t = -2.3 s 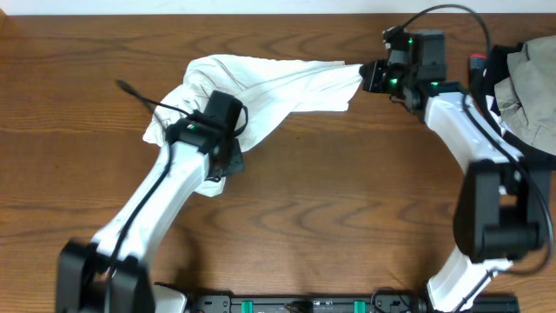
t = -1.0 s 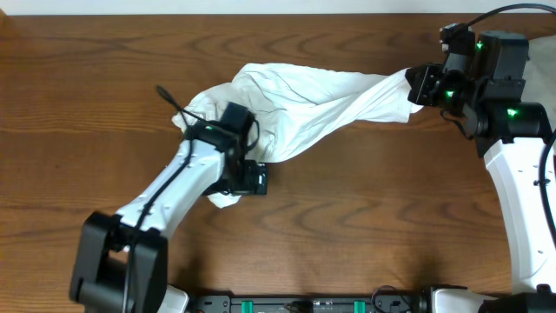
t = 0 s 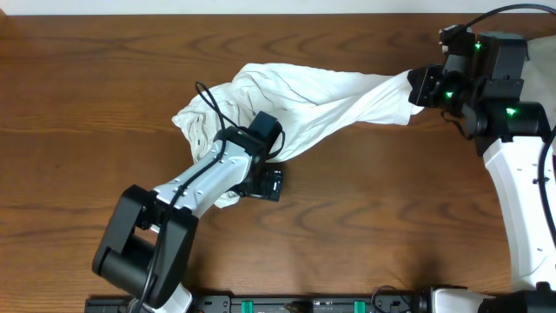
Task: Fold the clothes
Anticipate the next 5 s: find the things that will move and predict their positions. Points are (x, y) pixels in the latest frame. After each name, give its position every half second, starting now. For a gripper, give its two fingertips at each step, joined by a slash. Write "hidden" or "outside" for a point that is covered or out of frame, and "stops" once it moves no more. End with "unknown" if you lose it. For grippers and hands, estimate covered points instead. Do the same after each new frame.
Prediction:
white T-shirt: (279, 114) (282, 113) (285, 112) (297, 127) (314, 150) (304, 144) (309, 112) (316, 75) (324, 37) (325, 46) (331, 80)
robot's left gripper: (231, 187)/(270, 195) (242, 190)/(254, 192) (242, 178)/(243, 178) (192, 146)/(193, 146) (138, 136)/(139, 135) (94, 115)/(95, 114) (44, 102)/(46, 102) (100, 4)/(101, 4) outside (115, 19)/(131, 16) (156, 103)/(184, 96)
robot's right gripper: (409, 74)/(409, 74) (409, 75)/(409, 75) (413, 75)/(413, 75) (445, 86)/(445, 86) (484, 86)/(484, 86) (518, 84)/(518, 84) (553, 64)/(553, 64) (537, 20)/(537, 20) outside (508, 20)/(508, 20) (444, 98)/(485, 114)

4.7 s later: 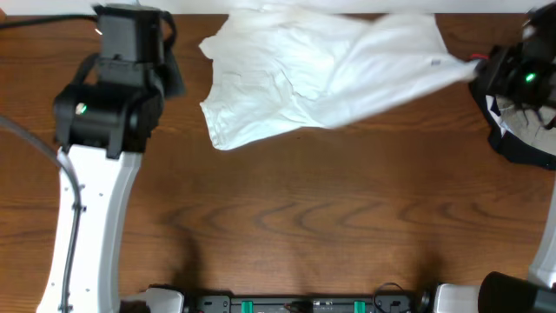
white T-shirt: (318, 71) (340, 85) (340, 85) (340, 85) (340, 85) (340, 85) (337, 87) (331, 93) (315, 105) (303, 111) (303, 111)
robot's left gripper: (142, 74)/(156, 71) (160, 103)/(196, 95) (192, 114)/(233, 110) (200, 132)/(237, 125) (209, 143)/(243, 132) (208, 145)/(241, 132) (215, 150)/(240, 139) (221, 155)/(222, 155) (184, 171)/(184, 171) (178, 173)/(179, 172) (178, 169)/(178, 169)
robot's right gripper: (473, 74)/(473, 74) (450, 99)/(496, 117) (449, 100)/(491, 116) (435, 119)/(475, 134) (430, 123)/(469, 138) (428, 123)/(465, 138) (429, 123)/(463, 137) (440, 126)/(452, 131) (436, 126)/(449, 131) (389, 129)/(401, 132) (389, 138)/(394, 139)

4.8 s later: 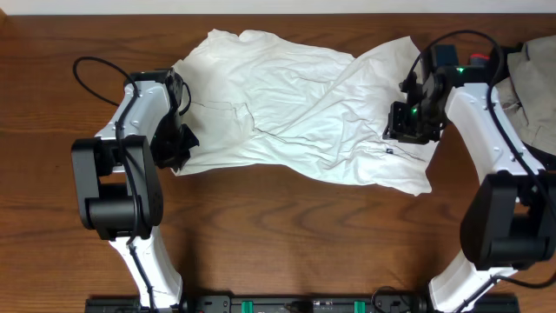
white T-shirt: (303, 111) (303, 111) (303, 111) (303, 111) (303, 112) (303, 116) (303, 124) (304, 128) stops
robot's left gripper: (178, 170)/(178, 169) (178, 168)/(178, 167) (178, 166)/(179, 165) (178, 166)/(179, 165) (177, 166)/(177, 166) (170, 174)/(171, 174) (173, 206)/(174, 206) (178, 211)/(178, 210) (178, 197)/(179, 197) (161, 191)/(182, 176) (170, 150)/(205, 134)
robot's right gripper: (385, 136)/(397, 139) (390, 136)/(390, 136) (392, 139)/(392, 139) (392, 146)/(392, 146) (394, 150)/(394, 150) (401, 147)/(401, 147) (418, 144)/(418, 144) (432, 140)/(433, 141) (440, 126)/(450, 130) (436, 101)/(475, 117) (408, 97)/(442, 109)

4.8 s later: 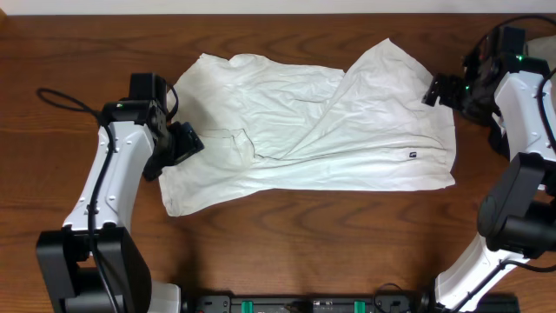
robot's left gripper: (164, 168)/(196, 149) (183, 124)/(220, 111) (202, 114)/(240, 104) (199, 124)/(238, 117) (200, 126)/(238, 119) (199, 127)/(238, 120) stops
robot's right gripper: (423, 99)/(460, 114) (392, 84)/(421, 93) (371, 97)/(403, 106) (409, 118)/(453, 133) (415, 152)/(458, 176) (412, 142)/(445, 169) (428, 137)/(458, 154) (424, 145)/(448, 151) (416, 148)/(447, 154) (419, 153)/(440, 156) (431, 149)/(436, 150)

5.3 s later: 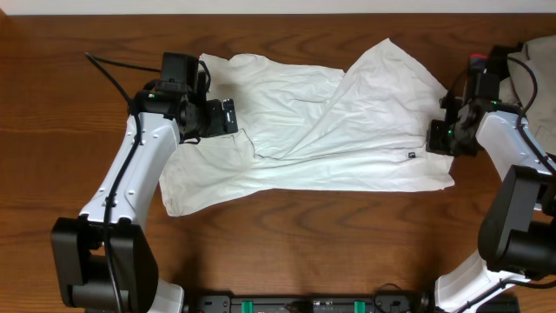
robot's right gripper: (435, 145)/(435, 145) (442, 132)/(442, 132) (437, 121)/(453, 126) (429, 150)/(471, 165) (417, 168)/(456, 183) (429, 172)/(455, 192) (438, 172)/(456, 192) (441, 177)/(446, 183) (441, 184)/(446, 189) (443, 184)/(451, 192) (446, 183)/(449, 186)

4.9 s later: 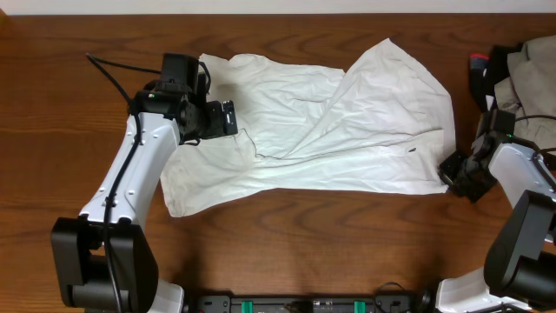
robot's left gripper: (195, 130)/(234, 124) (195, 130)/(234, 124) (195, 130)/(234, 124) (195, 132)/(234, 125) (195, 132)/(234, 126) (195, 132)/(234, 126) (195, 134)/(234, 127) (195, 151)/(235, 145) (199, 167)/(237, 158) (205, 155)/(241, 142) (212, 162)/(247, 147)
robot's right gripper: (446, 183)/(449, 187) (444, 181)/(450, 188) (446, 190)/(446, 190) (461, 176)/(461, 176) (469, 147)/(470, 147) (466, 136)/(467, 138) (461, 142)/(464, 145) (441, 169)/(466, 191) (433, 178)/(457, 200) stops

